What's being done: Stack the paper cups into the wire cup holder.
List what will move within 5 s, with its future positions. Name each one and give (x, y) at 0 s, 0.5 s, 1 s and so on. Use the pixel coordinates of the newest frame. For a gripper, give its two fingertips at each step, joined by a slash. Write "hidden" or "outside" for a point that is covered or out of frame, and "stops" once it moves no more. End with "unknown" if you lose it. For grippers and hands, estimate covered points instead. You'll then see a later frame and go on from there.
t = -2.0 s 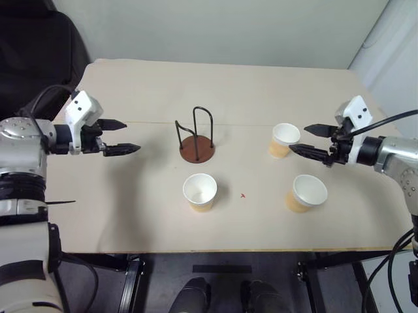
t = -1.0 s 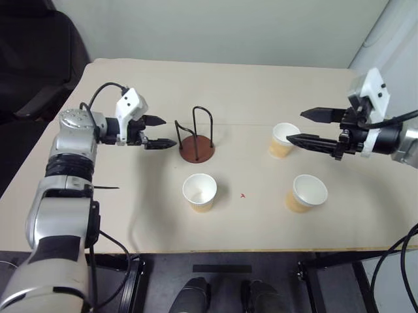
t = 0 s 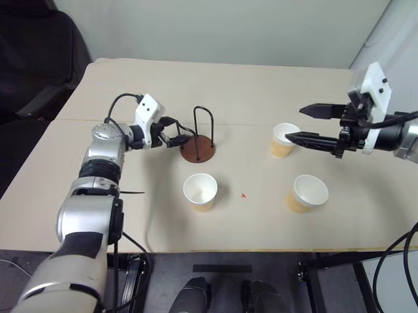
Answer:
wire cup holder with wooden base: (196, 138) (201, 138) (207, 134) (223, 138) (240, 145) (251, 156) (254, 163) (253, 167) (251, 166) stops
left gripper: (177, 121)/(191, 138) (195, 129)/(198, 133) (202, 123)/(204, 127) (221, 126)/(222, 130) (240, 132)/(241, 137) (253, 145)/(252, 149) (257, 142)/(257, 154) (256, 133)/(257, 157) (248, 130)/(249, 156) (237, 134)/(235, 160) (222, 115)/(227, 141)
right gripper: (299, 111)/(285, 136) (298, 122)/(285, 145) (307, 130)/(293, 149) (308, 136)/(293, 155) (306, 135)/(292, 157) (305, 135)/(291, 158) (306, 134)/(292, 157) (306, 134)/(292, 157) (304, 136)/(291, 159) (301, 138)/(289, 161) (304, 130)/(291, 153)

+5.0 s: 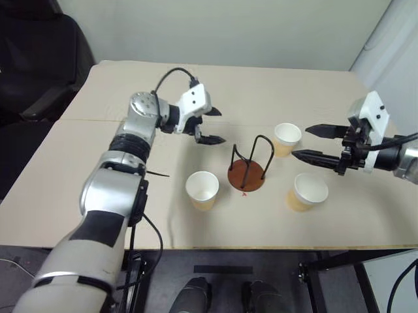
paper cup with tan sleeve: (284, 140) (284, 140) (284, 140) (284, 140) (284, 140) (277, 119) (269, 98) (259, 119) (258, 141) (251, 158) (251, 161)
left gripper: (222, 115)/(227, 141) (204, 108)/(208, 131) (200, 113)/(201, 138) (194, 121)/(194, 148) (194, 123)/(194, 149) (197, 123)/(197, 149) (200, 123)/(200, 149) (202, 125)/(202, 150) (203, 125)/(203, 151) stops
right gripper: (304, 130)/(291, 153) (308, 127)/(294, 149) (302, 125)/(293, 149) (289, 128)/(282, 151) (283, 138)/(280, 155) (276, 122)/(271, 136) (269, 106)/(262, 118) (258, 128)/(254, 138) (257, 146)/(257, 156) (258, 135)/(256, 152) (267, 110)/(256, 132)

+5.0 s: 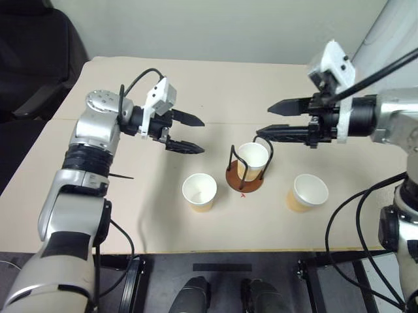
paper cup with tan sleeve: (307, 193) (307, 193) (307, 193) (307, 193) (307, 193) (302, 188) (315, 123) (280, 114) (265, 129) (260, 139) (257, 147)
left gripper: (205, 125)/(205, 151) (206, 126)/(206, 151) (208, 127)/(208, 153) (205, 135)/(202, 162) (202, 145)/(193, 173) stops
right gripper: (267, 110)/(256, 132) (309, 165)/(299, 188) (307, 181)/(300, 206) (306, 183)/(299, 208) (304, 185)/(299, 209) (302, 190)/(297, 199) (317, 130)/(308, 139) (283, 122)/(275, 133) (268, 137)/(262, 147) (264, 132)/(257, 146) (260, 117)/(251, 139)

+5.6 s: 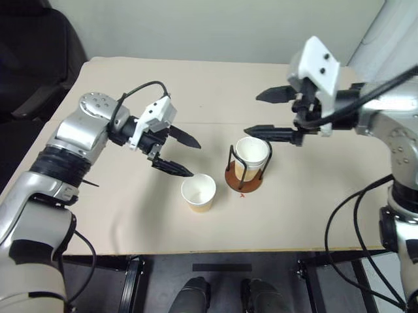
paper cup with tan sleeve: (201, 192) (201, 192) (200, 192) (199, 191) (199, 191) (197, 189) (207, 155) (224, 117) (236, 115) (241, 126) (245, 131)
left gripper: (201, 148)/(194, 175) (206, 154)/(198, 181) (211, 158)/(203, 184) (211, 164)/(203, 185) (213, 171)/(208, 183) (208, 173)/(209, 179) (216, 133)/(218, 139) (228, 90)/(233, 97) (238, 90)/(243, 96) (246, 102)/(249, 109) (251, 108)/(254, 114)
right gripper: (255, 98)/(244, 130) (281, 120)/(271, 154) (280, 130)/(273, 168) (281, 137)/(277, 177) (281, 145)/(280, 186) (278, 145)/(277, 186) (279, 145)/(277, 185) (280, 146)/(278, 184) (279, 146)/(277, 183) (275, 146)/(272, 183) (272, 144)/(268, 181)

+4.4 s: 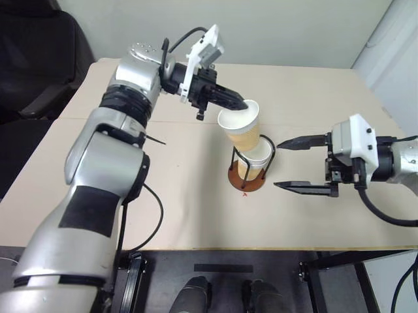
paper cup with tan sleeve: (251, 161) (251, 161) (256, 162) (259, 162) (260, 162) (260, 162) (260, 162) (258, 163) (256, 163) stops
paper cup with tan sleeve: (252, 156) (252, 156) (257, 158) (260, 158) (261, 158) (261, 158) (260, 158) (259, 159) (257, 159) (256, 159) (253, 158)
paper cup with tan sleeve: (240, 125) (244, 130) (249, 134) (252, 133) (257, 128) (259, 138) (259, 142) (259, 145) (259, 149) (257, 154) (255, 154)
left gripper: (245, 101)/(248, 108) (250, 107)/(253, 113) (255, 112)/(258, 118) (258, 110)/(261, 116) (263, 105)/(266, 112) (265, 114)/(268, 121) (265, 119)/(268, 126) (265, 123)/(267, 129) (266, 121)/(266, 131) (253, 96)/(257, 117) (195, 55)/(204, 72)
right gripper: (276, 147)/(273, 183) (272, 144)/(268, 181) (272, 143)/(267, 181) (271, 141)/(266, 179) (271, 143)/(266, 180) (297, 143)/(290, 176) (314, 140)/(304, 171) (326, 122)/(314, 156) (329, 117)/(316, 152) (327, 115)/(315, 150) (321, 110)/(308, 143)

